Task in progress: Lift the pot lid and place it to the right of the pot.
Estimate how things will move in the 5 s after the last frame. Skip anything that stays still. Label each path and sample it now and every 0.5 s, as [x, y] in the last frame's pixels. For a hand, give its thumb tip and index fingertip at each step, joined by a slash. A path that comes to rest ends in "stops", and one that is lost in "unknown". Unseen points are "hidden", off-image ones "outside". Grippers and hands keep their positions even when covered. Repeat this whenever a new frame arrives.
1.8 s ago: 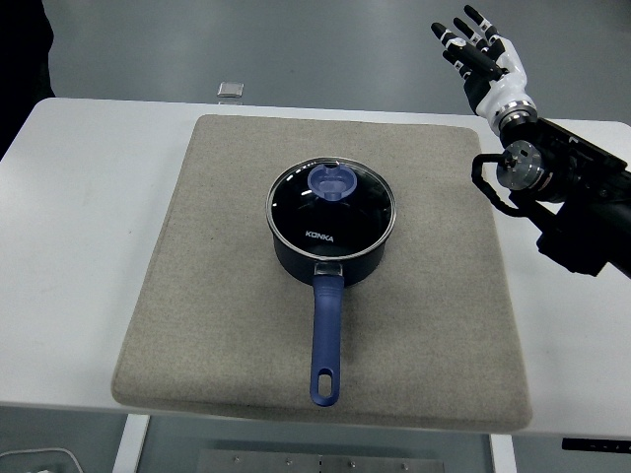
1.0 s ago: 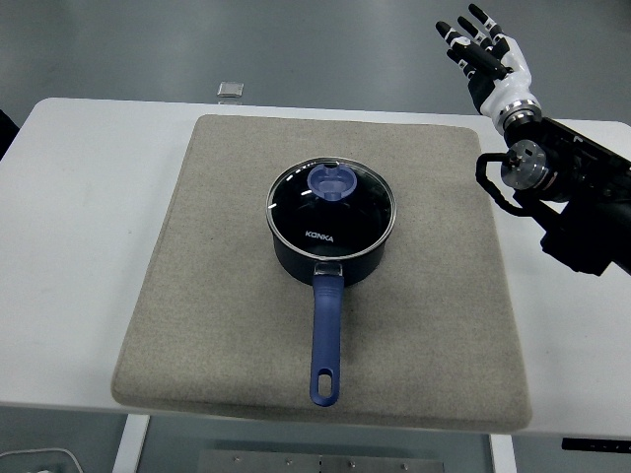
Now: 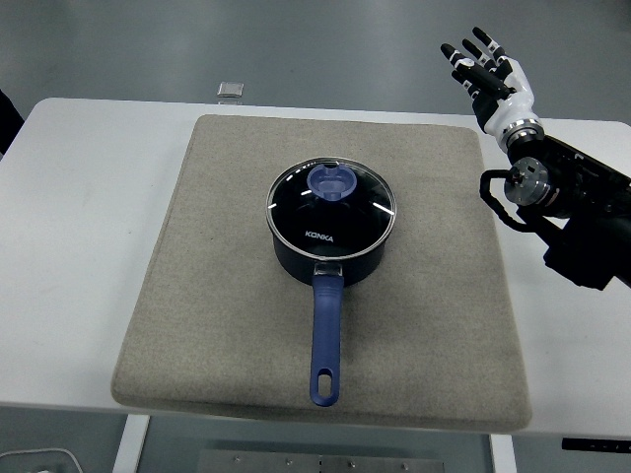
white and black robot hand: [443, 46]/[475, 30] [420, 72]/[451, 43] [404, 90]/[431, 47] [410, 91]/[433, 40] [413, 106]/[426, 47] [398, 122]/[399, 56] [385, 127]/[361, 57] [370, 130]/[322, 60] [348, 123]/[278, 60] [337, 171]/[261, 124] [340, 184]/[265, 144]

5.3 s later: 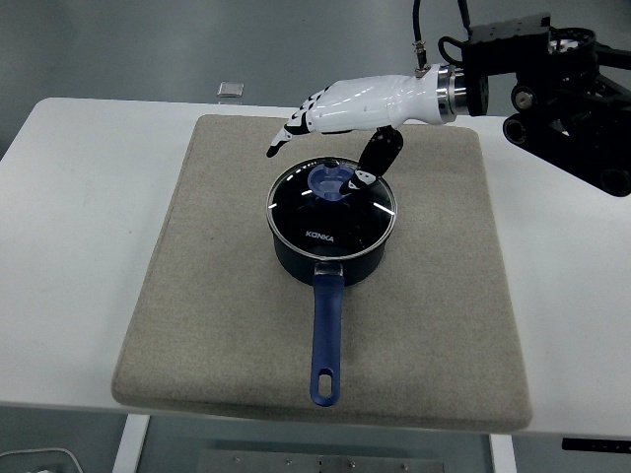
white and black robot hand: [341, 191]/[268, 155] [354, 198]/[274, 169] [359, 202]/[280, 176] [359, 202]/[280, 178] [350, 209]/[273, 186] [353, 205]/[276, 182] [352, 204]/[276, 182] [349, 206]/[277, 184] [349, 203]/[278, 179] [352, 199]/[280, 174] [343, 201]/[282, 180]

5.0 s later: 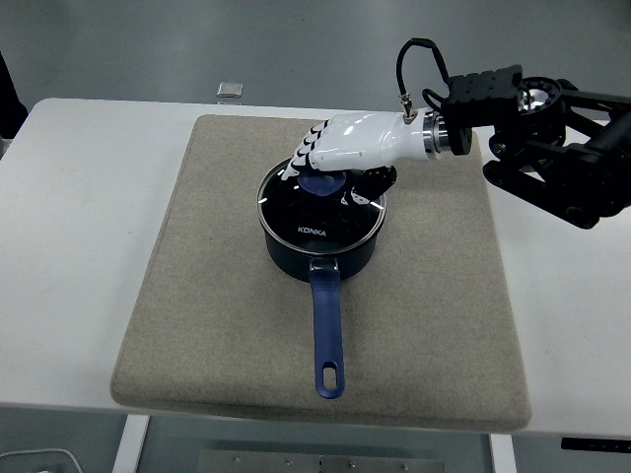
glass lid with blue knob: [321, 204] [324, 204] [320, 199] [316, 188] [327, 164] [351, 131] [390, 105] [430, 105] [454, 131] [461, 157] [460, 173]
white and black robot hand: [342, 201]/[282, 180] [344, 202]/[295, 187] [339, 196]/[291, 181] [335, 185]/[287, 169] [341, 162]/[300, 147] [357, 130]/[327, 118] [395, 103]/[367, 90] [433, 103]/[406, 89] [456, 129]/[431, 116] [463, 155]/[439, 143] [462, 170]/[439, 158]

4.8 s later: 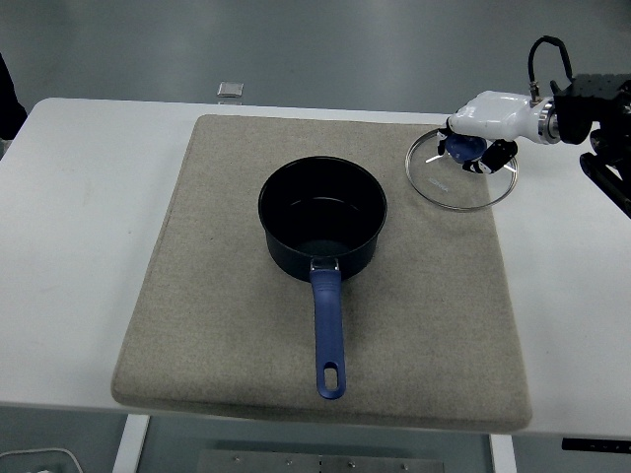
glass lid with blue knob: [461, 169] [458, 178] [455, 185] [450, 185] [447, 186] [446, 188] [442, 185] stops
white and black robot hand: [463, 167]/[440, 154] [461, 176]/[437, 164] [458, 182]/[435, 171] [454, 183]/[432, 172] [452, 185]/[425, 168] [456, 188]/[417, 152] [465, 171]/[422, 131] [466, 145]/[421, 103] [435, 73]/[405, 16] outside outside

